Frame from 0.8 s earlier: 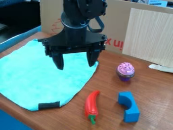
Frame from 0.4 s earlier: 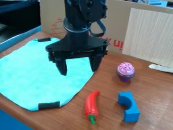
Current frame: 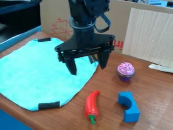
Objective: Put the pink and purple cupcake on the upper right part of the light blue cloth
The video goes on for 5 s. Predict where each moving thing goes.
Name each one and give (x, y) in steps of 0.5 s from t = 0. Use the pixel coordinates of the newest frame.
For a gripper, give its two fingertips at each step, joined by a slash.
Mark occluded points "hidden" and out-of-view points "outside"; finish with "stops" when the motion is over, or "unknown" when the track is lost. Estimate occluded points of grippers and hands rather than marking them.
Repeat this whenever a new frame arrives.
pink and purple cupcake: (125, 72) (125, 72) (125, 72) (125, 72) (125, 72) (126, 71) (128, 69) (127, 68) (125, 67) (114, 59) (99, 51)
black robot gripper: (74, 75)/(103, 69) (90, 74)/(116, 67) (106, 73)/(129, 66) (120, 73)/(141, 65) (124, 75)/(143, 68) (127, 73)/(145, 65) (125, 73)/(141, 66) (124, 73)/(138, 66) (121, 72)/(134, 65) (111, 64)/(123, 56) (96, 57)/(107, 48)

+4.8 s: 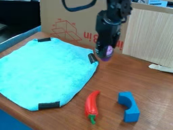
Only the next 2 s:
pink and purple cupcake: (105, 52) (91, 50) (80, 51) (76, 54) (77, 54)
black robot gripper: (101, 58)/(113, 49) (88, 55)/(98, 47) (78, 55)/(87, 48) (74, 59)/(84, 51) (75, 59)/(85, 51)

